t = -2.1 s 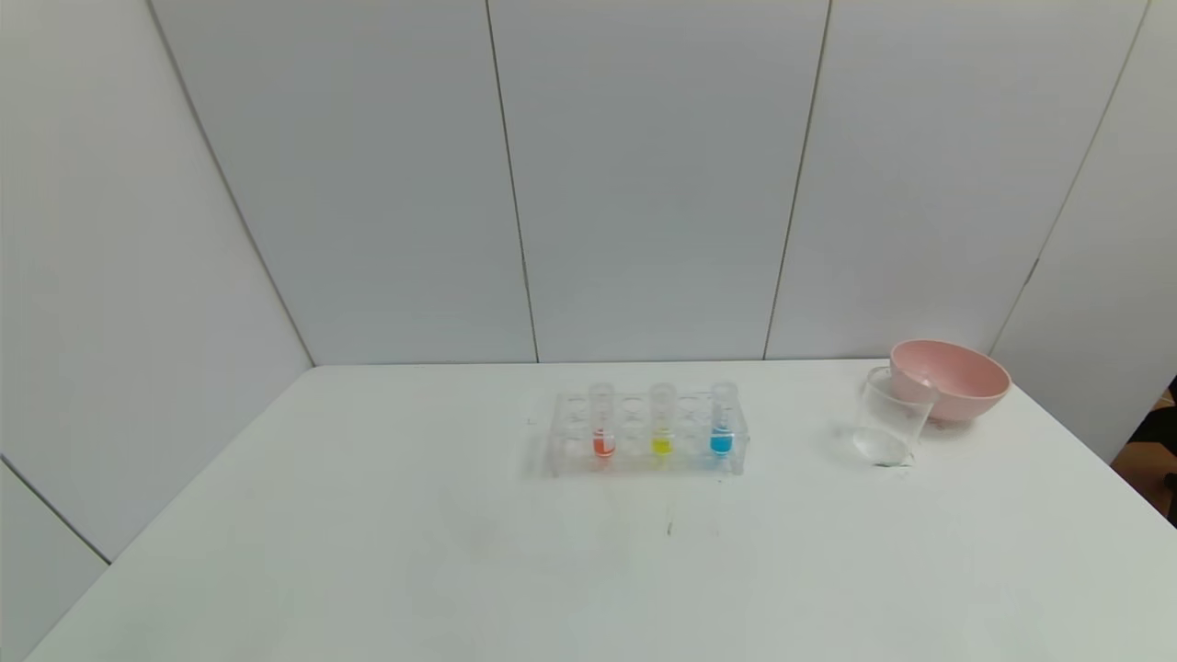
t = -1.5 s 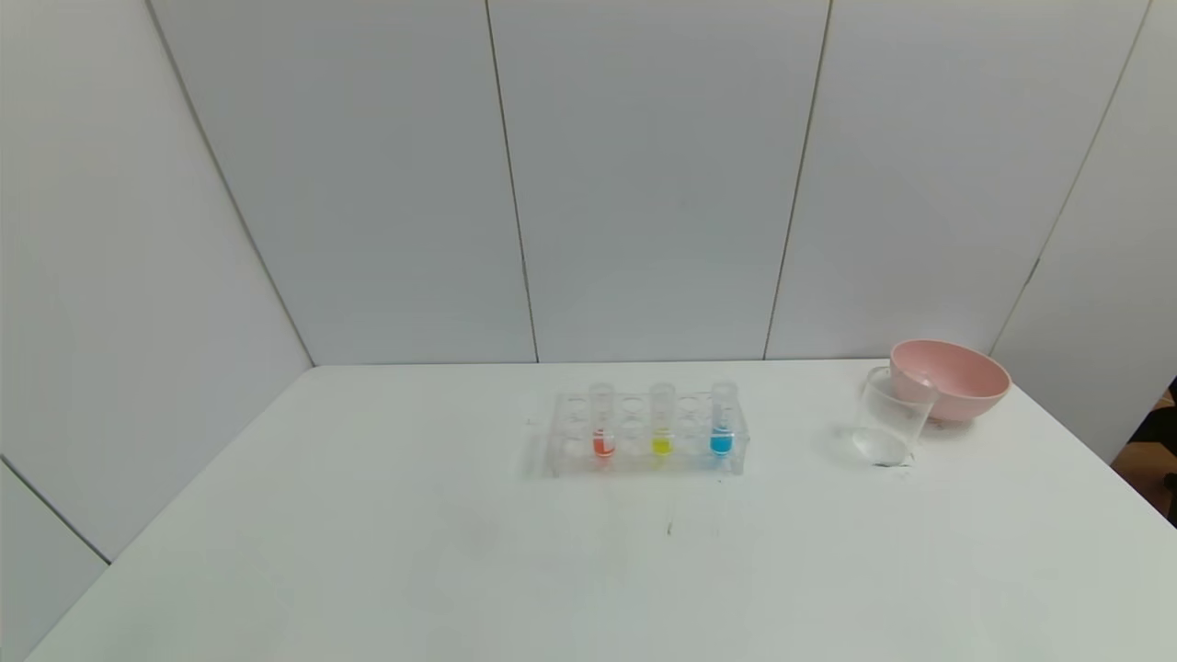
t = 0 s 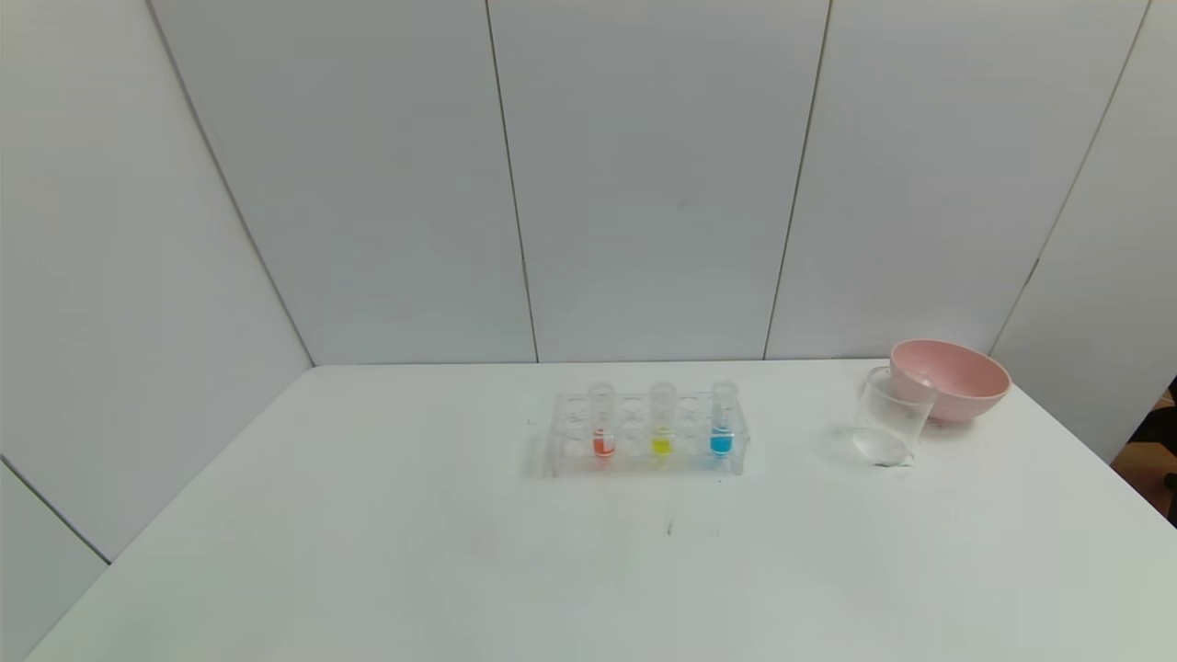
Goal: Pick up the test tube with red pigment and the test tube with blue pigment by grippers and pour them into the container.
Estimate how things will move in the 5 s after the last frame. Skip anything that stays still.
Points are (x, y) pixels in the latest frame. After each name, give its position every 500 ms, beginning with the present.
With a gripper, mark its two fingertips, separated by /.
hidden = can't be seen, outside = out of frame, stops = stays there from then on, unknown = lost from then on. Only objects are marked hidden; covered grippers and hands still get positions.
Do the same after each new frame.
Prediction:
robot's right gripper: outside/(1048, 351) (1027, 450)/(1126, 447) (981, 432)/(1076, 430) (895, 462)/(984, 452) (775, 519)/(872, 496) (637, 545)/(738, 510) (574, 527)/(671, 493) (562, 464)/(648, 441) (567, 429)/(644, 412) (566, 414)/(639, 399) (574, 409)/(633, 397)

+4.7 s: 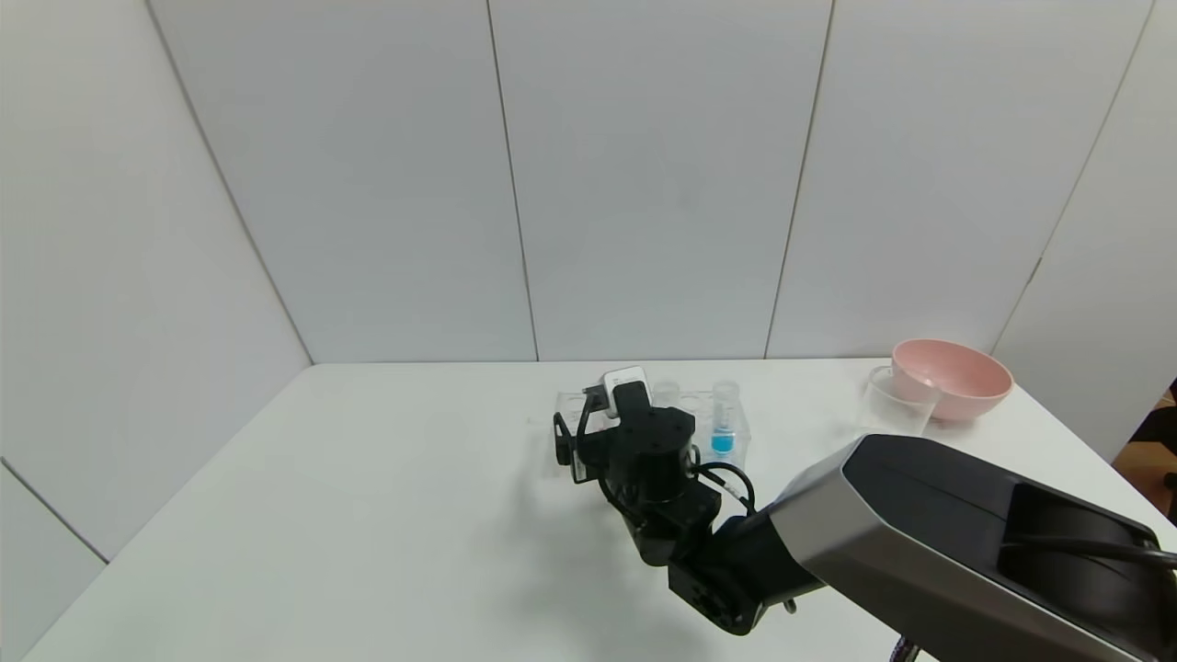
test tube with red pigment: (603, 425) hidden hidden hidden hidden hidden (681, 394) (843, 362) (973, 334) (995, 330) (980, 349)
robot's right gripper: (566, 412)/(639, 397) (585, 406)/(624, 398) (595, 405)/(615, 401) (596, 381)/(617, 377) (595, 342)/(617, 339) (593, 345)/(616, 340) (668, 376)/(688, 367) (861, 340)/(876, 332) (976, 311)/(988, 305) (979, 314)/(991, 306) (963, 337)/(972, 325)

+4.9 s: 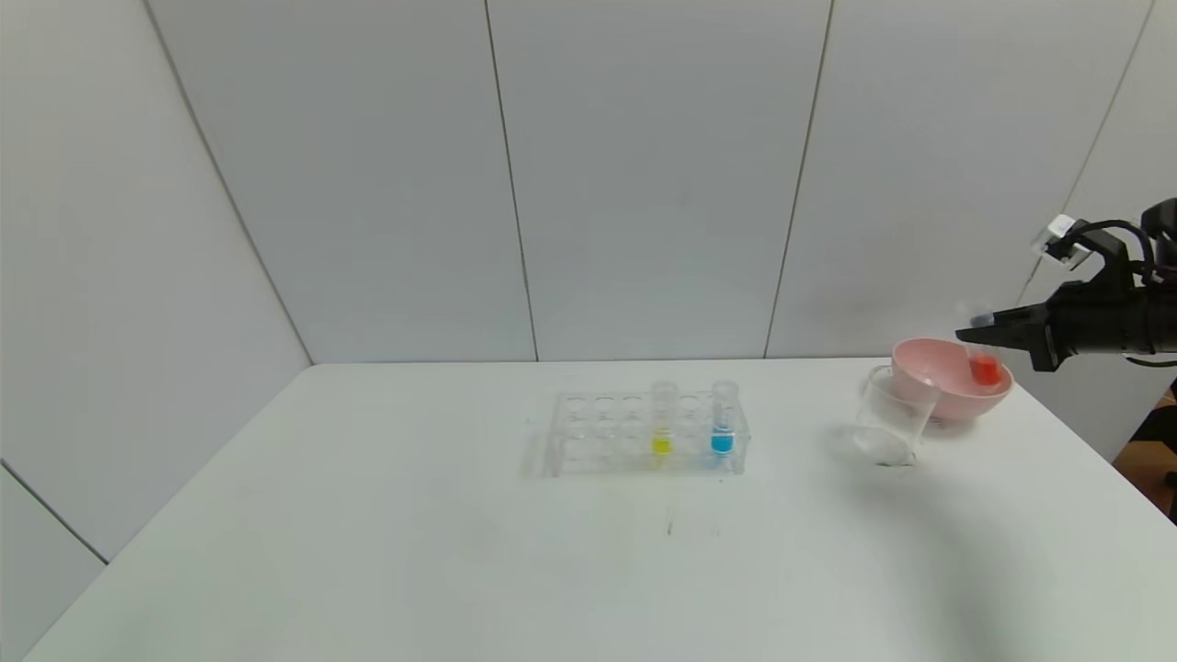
robot's right gripper: (963, 332)/(973, 322) (962, 361)/(969, 347) (978, 368)/(982, 352) (959, 368)/(964, 351) (945, 374)/(950, 356) (946, 373)/(950, 355) (957, 370)/(959, 351) (963, 363)/(964, 344) (967, 362)/(967, 342) (971, 361)/(969, 341) (978, 357)/(975, 336)

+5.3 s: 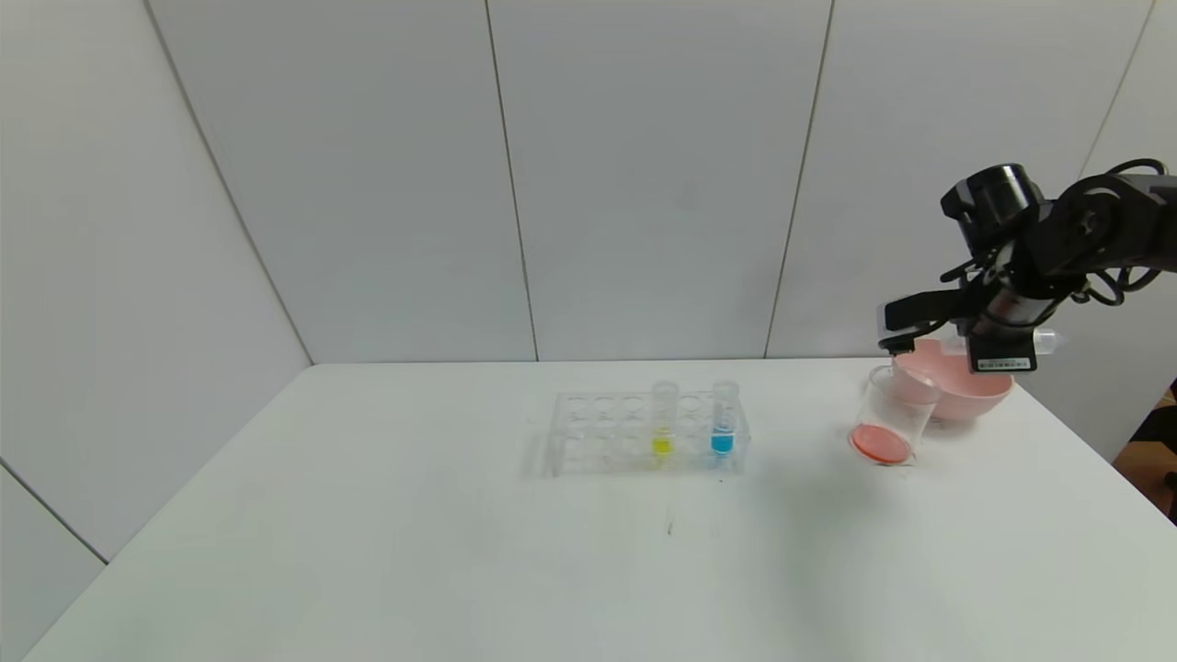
test tube with red pigment: (1000, 342) (987, 335) (1005, 323) (1025, 310) (1069, 303) (1079, 278) (1054, 281) (1014, 294) (974, 307) (952, 370) (951, 377)
robot's right gripper: (980, 355)/(977, 334) (938, 340)/(945, 323) (973, 316)/(979, 304) (1013, 292)/(1018, 285) (1069, 282)/(1075, 281) (1062, 247)/(1075, 247) (1049, 275)/(1064, 274) (1003, 282)/(1019, 281) (962, 285)/(977, 285) (945, 294)/(977, 294) (949, 293)/(1000, 293)

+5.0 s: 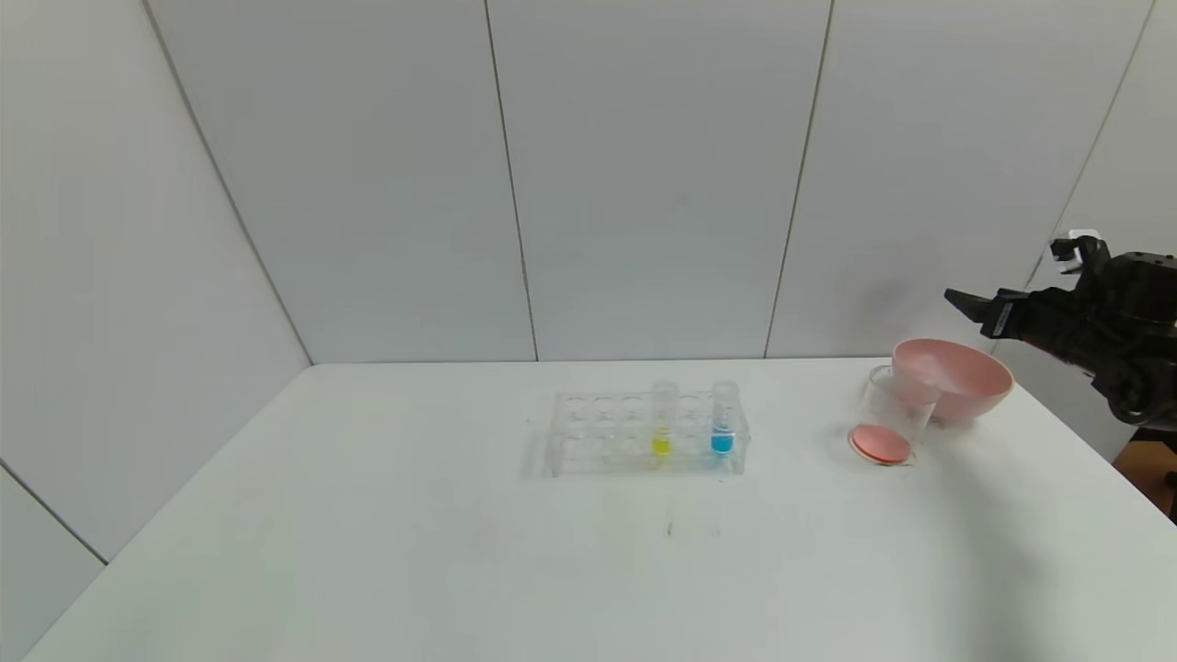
robot's right gripper: (949, 293)/(1000, 293) (946, 324)/(1010, 326) (888, 380)/(974, 384) (803, 397)/(895, 400) (724, 418)/(809, 412) (707, 427)/(787, 422) (700, 413)/(778, 409) (695, 395)/(769, 390) (707, 395)/(760, 391) (722, 394)/(744, 392) (727, 376)/(750, 374)

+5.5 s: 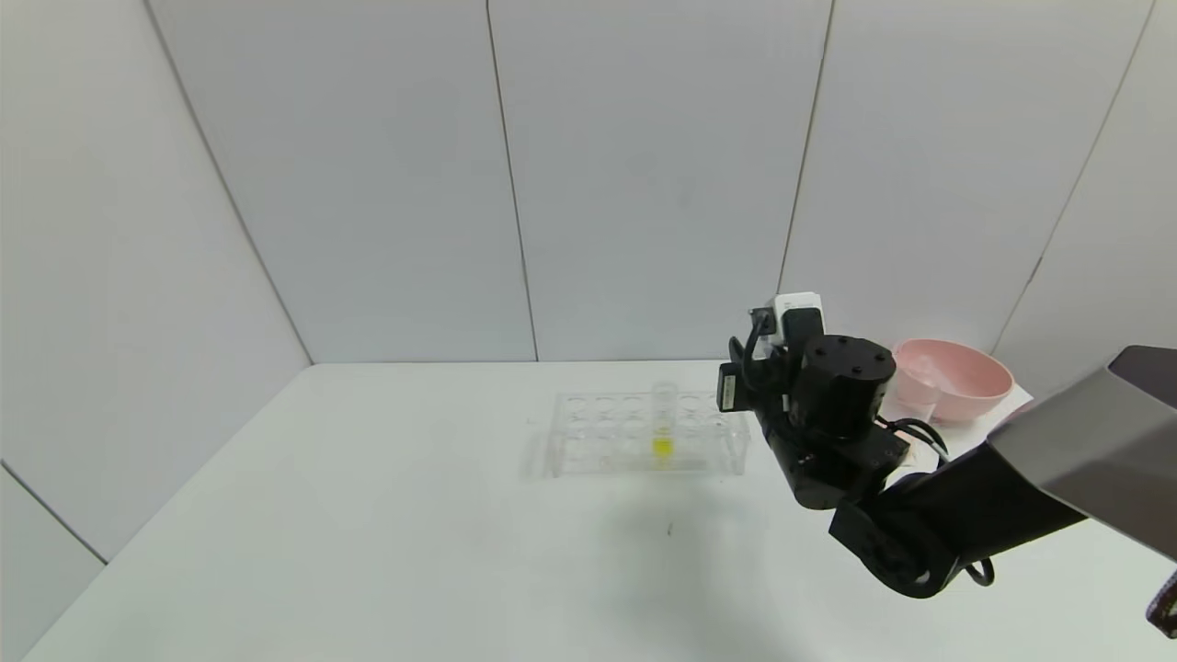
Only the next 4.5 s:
test tube with blue pigment: hidden (771, 388) (823, 401) (949, 409) (1007, 398) (990, 380) (972, 361) (972, 362) (982, 365) (982, 368)
robot's right gripper: (739, 344)/(763, 342) (741, 347)/(766, 344) (783, 380)/(805, 373) (925, 386)/(940, 376) (1027, 351)/(1038, 344) (1000, 327)/(1014, 322) (941, 339)/(954, 331) (936, 349)/(947, 336) (946, 359)/(955, 344) (945, 372)/(951, 355)

